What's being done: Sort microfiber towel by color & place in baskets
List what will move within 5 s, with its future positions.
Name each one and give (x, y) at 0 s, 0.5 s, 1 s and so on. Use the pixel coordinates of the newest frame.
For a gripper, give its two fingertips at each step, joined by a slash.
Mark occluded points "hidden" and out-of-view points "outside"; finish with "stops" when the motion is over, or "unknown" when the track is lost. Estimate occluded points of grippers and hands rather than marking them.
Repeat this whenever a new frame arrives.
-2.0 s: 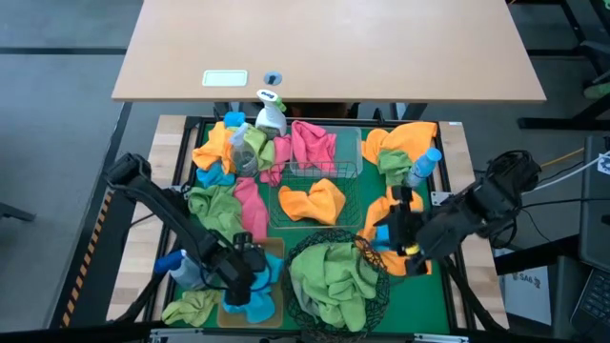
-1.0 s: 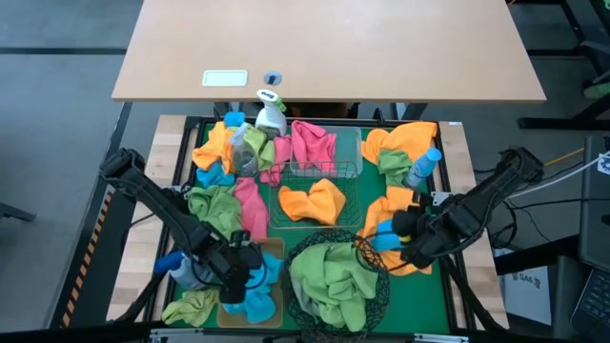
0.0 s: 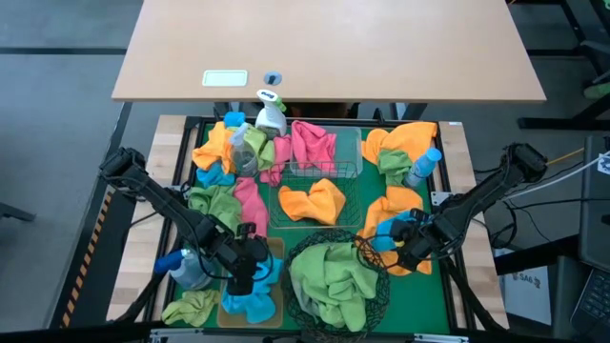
blue microfiber towel: (398, 232) (395, 231) (391, 230) (373, 230) (357, 230) (342, 230) (332, 228) (316, 236) (275, 263) (242, 297) (246, 298)
robot's left gripper: (262, 260)/(262, 269) (265, 260)/(265, 269) (291, 258)/(290, 268) (317, 232)/(316, 243) (324, 218)/(323, 235) (331, 213)/(328, 231) (330, 218)/(328, 227) (323, 222)/(323, 222) (273, 241)/(273, 241) (237, 294)/(237, 294) (245, 281)/(245, 281)
robot's right gripper: (398, 247)/(401, 237) (399, 244)/(400, 243) (397, 234)/(398, 233) (379, 222)/(379, 222) (367, 225)/(367, 224) (351, 221)/(351, 220) (334, 213)/(334, 212) (335, 222)/(335, 211) (359, 212)/(358, 191) stops

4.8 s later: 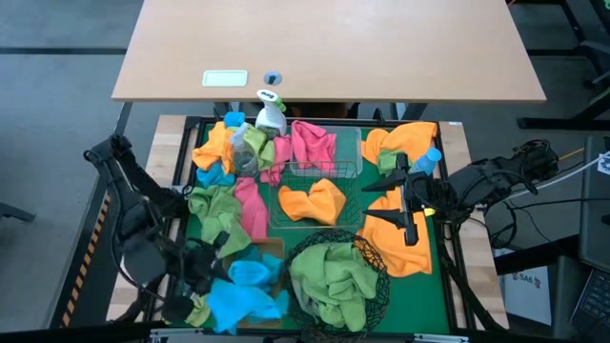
blue microfiber towel: (243, 304) (250, 289) stops
robot's left gripper: (240, 294)/(240, 294) (252, 265)/(252, 265) (253, 277)/(253, 277) (250, 278)/(250, 281) (250, 274)/(250, 282) (243, 275)/(243, 284) (243, 282)/(243, 291) (249, 283)/(248, 293) (251, 282)/(249, 291) (252, 280)/(251, 289) (254, 278)/(253, 287)
robot's right gripper: (363, 212)/(362, 191) (363, 213)/(362, 193) (364, 214)/(363, 194) (365, 217)/(363, 197) (366, 218)/(365, 199) (366, 218)/(365, 199) (371, 220)/(372, 203) (386, 234)/(387, 217) (397, 250)/(400, 236) (397, 257)/(400, 244) (399, 252)/(403, 240)

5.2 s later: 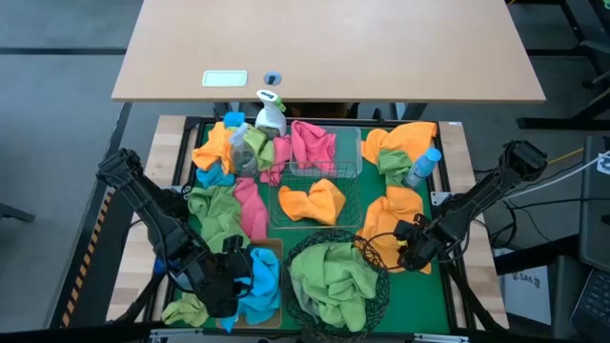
orange microfiber towel: (396, 232) (394, 233) (388, 230) (377, 224) (346, 199) (326, 195) (315, 197) stops
robot's left gripper: (254, 278)/(253, 287) (255, 276)/(254, 286) (260, 269)/(259, 279) (267, 260)/(266, 269) (272, 249)/(270, 258) (252, 227)/(250, 237) (231, 214)/(229, 223) (225, 213)/(224, 222) (221, 217)/(222, 225) (219, 227)/(220, 235) (223, 234)/(224, 241)
robot's right gripper: (398, 251)/(403, 240) (400, 248)/(400, 247) (405, 238)/(405, 238) (389, 207)/(389, 207) (362, 179)/(362, 179) (320, 171)/(320, 171) (313, 174)/(313, 173) (310, 184)/(313, 174) (313, 192)/(316, 180) stops

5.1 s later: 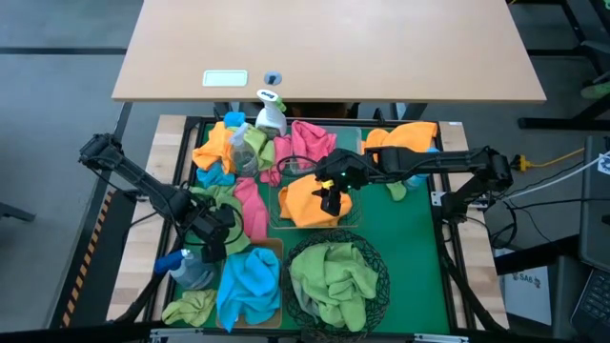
green microfiber towel: (224, 223) (224, 224) (226, 225) (233, 224) (252, 220) (270, 216) (276, 218) (286, 222) (331, 239) (341, 277) (339, 288)
robot's left gripper: (224, 234)/(225, 241) (224, 234)/(226, 241) (238, 234)/(239, 241) (245, 235)/(245, 235) (260, 213)/(260, 213) (279, 207)/(279, 207) (281, 205)/(281, 205) (280, 202)/(281, 209) stops
robot's right gripper: (313, 193)/(316, 180) (313, 193)/(316, 180) (313, 193)/(316, 180) (309, 201)/(311, 189) (290, 212)/(290, 198) (289, 212)/(290, 196) (283, 214)/(283, 205) (293, 214)/(293, 213) (339, 233)/(338, 232) (354, 270)/(353, 268) (345, 280)/(345, 278)

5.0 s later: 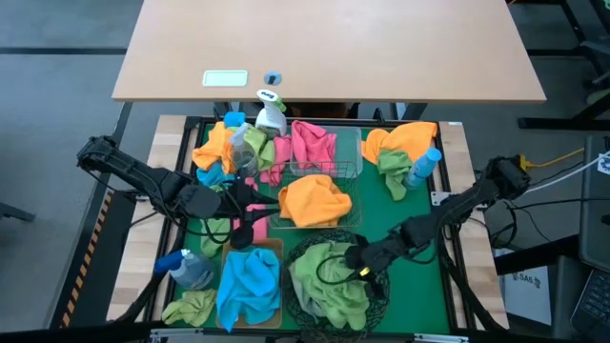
robot's left gripper: (278, 203)/(279, 210) (256, 202)/(258, 208) (242, 197)/(245, 204) (242, 197)/(245, 204) (242, 197)/(245, 204) (242, 197)/(245, 204) (245, 197)/(249, 204) (250, 198)/(253, 204) (253, 195)/(255, 202) (245, 200)/(246, 206) (245, 202)/(247, 208)
robot's right gripper: (345, 280)/(345, 278) (346, 283)/(345, 280) (343, 286)/(342, 278) (343, 294)/(342, 286) (345, 293)/(343, 285) (345, 294)/(342, 284) (348, 300)/(342, 284) (351, 294)/(344, 276) (353, 280)/(348, 262) stops

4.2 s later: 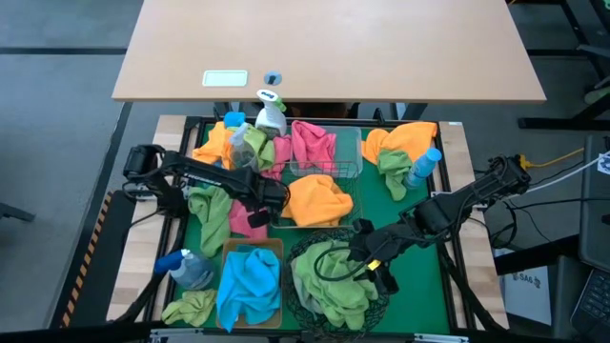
pink microfiber towel: (250, 210) (249, 210) (249, 211) (249, 212) (249, 207) (268, 189) (311, 143) (320, 137) (320, 142) stops
robot's left gripper: (253, 194)/(255, 200) (246, 203)/(247, 210) (247, 202)/(248, 207) (246, 206)/(246, 206) (247, 201)/(247, 201) (262, 181)/(262, 181) (307, 127)/(307, 127) (321, 119)/(321, 119) (320, 125)/(322, 128) (310, 122)/(313, 128) (274, 118)/(277, 125)
robot's right gripper: (354, 280)/(348, 261) (354, 280)/(348, 261) (354, 280)/(348, 261) (354, 280)/(348, 261) (354, 275)/(349, 256) (353, 272)/(349, 253) (353, 272)/(349, 253) (356, 265)/(352, 246) (364, 217)/(363, 198) (372, 171)/(374, 154) (384, 169)/(387, 155)

